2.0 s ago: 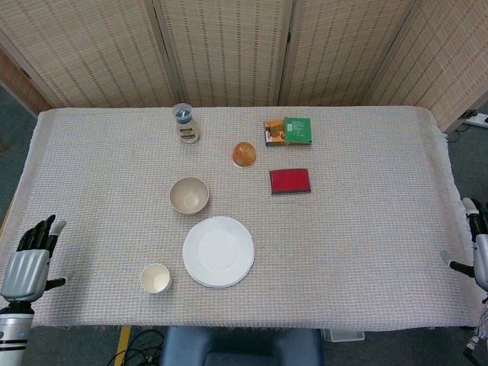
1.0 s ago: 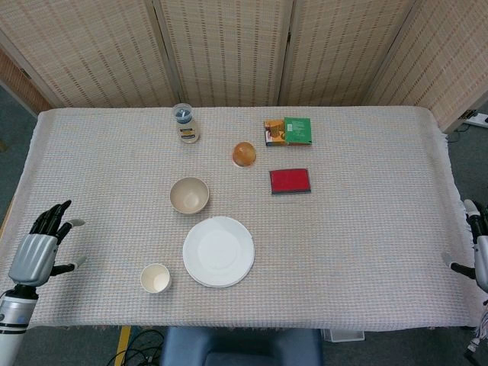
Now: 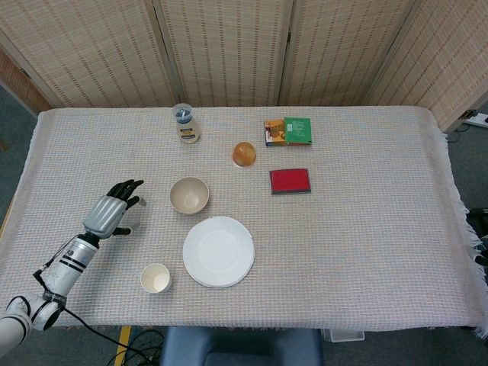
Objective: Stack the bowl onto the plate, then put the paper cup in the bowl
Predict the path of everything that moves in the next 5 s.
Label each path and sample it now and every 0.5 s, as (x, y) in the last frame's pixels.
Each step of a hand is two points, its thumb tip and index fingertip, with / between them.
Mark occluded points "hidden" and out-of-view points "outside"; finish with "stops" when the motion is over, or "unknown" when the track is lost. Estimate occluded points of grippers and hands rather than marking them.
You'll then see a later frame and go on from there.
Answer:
beige bowl: (189, 195) (189, 195) (189, 195) (189, 195) (189, 195) (191, 195) (190, 196) (187, 199) (186, 204) (194, 211) (194, 224)
left robot hand: (138, 225)/(145, 204) (152, 216)/(160, 197) (168, 216)/(176, 198) (178, 217)/(186, 205) (178, 216)/(184, 207) (181, 215)/(183, 208) (182, 218)/(184, 210) (181, 223)/(184, 215) (180, 228)/(183, 220) (188, 235)/(191, 227) (188, 249)/(191, 241)
right robot hand: (469, 250)/(486, 204) (479, 241)/(486, 209) (478, 236)/(486, 209) (480, 239)/(486, 210) (479, 239)/(486, 210) (478, 238)/(486, 210) (475, 238)/(486, 209) (473, 237)/(486, 209) outside outside outside

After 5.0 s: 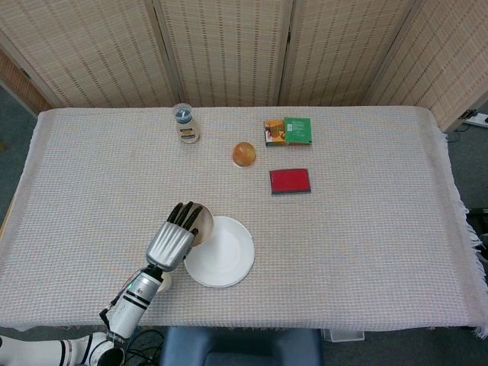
beige bowl: (194, 224) (204, 238) (208, 242) (211, 246) stops
left robot hand: (188, 249)/(191, 241) (199, 262)/(202, 254) (203, 267)/(205, 259) (206, 271)/(209, 262) (207, 272)/(210, 264) (205, 271)/(214, 255) (201, 271)/(213, 246) (176, 261)/(186, 231) (142, 268)/(149, 230) (137, 292)/(148, 246) (146, 298)/(159, 253)

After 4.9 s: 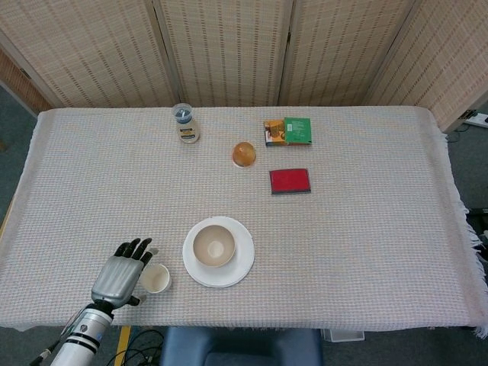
white paper cup: (156, 278) (156, 278) (156, 278) (156, 278) (155, 277) (152, 271) (153, 258) (170, 240) (191, 238) (203, 240) (206, 244)
left robot hand: (145, 297)/(157, 252) (151, 300)/(165, 256) (151, 298)/(163, 261) (155, 296)/(167, 262) (156, 294)/(165, 263) (152, 287)/(162, 256) (152, 273)/(161, 244) (169, 254)/(180, 226) (189, 253)/(201, 224) (200, 254)/(213, 227) (204, 258)/(216, 232)

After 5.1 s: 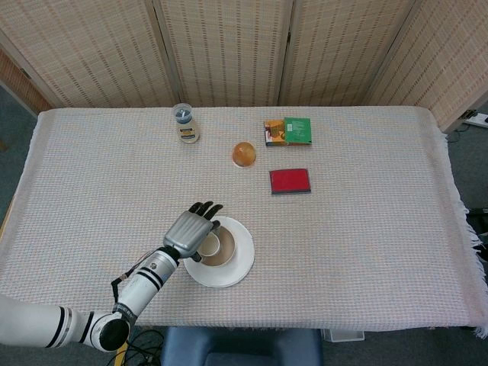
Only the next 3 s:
left robot hand: (204, 259)/(216, 233) (207, 262)/(220, 236) (207, 259)/(224, 231) (203, 259)/(224, 218) (146, 248)/(155, 203) (86, 254)/(78, 204) (56, 268)/(41, 219)
right robot hand: outside outside outside outside outside (469, 238)/(483, 205) (445, 245)/(466, 197)

